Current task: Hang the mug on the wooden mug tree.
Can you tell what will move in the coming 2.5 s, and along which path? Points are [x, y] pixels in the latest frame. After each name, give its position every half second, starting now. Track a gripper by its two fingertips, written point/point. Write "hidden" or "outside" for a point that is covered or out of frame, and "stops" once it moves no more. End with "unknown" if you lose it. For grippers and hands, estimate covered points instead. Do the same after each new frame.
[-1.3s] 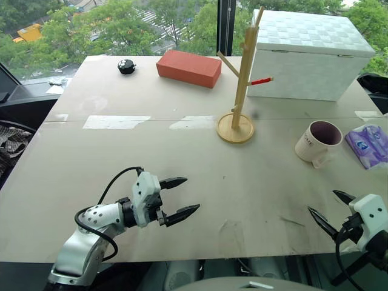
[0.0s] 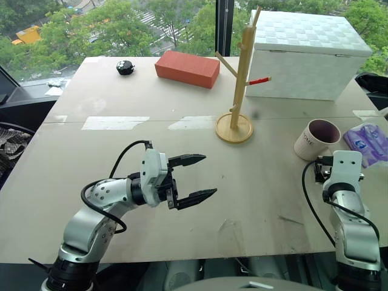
pale pink mug: [317, 142] [310, 145] [290, 113] [273, 96] [249, 105] [255, 102]
left gripper: [206, 156]/[217, 189] [206, 157]/[218, 190] [191, 154]/[206, 182] [173, 153]/[194, 178] [164, 152]/[187, 181] [176, 153]/[196, 178]
right gripper: [318, 161]/[339, 158] [321, 157]/[328, 156] [304, 116]/[307, 113] [285, 88]/[286, 83] [258, 92]/[256, 85] [295, 125]/[307, 104]

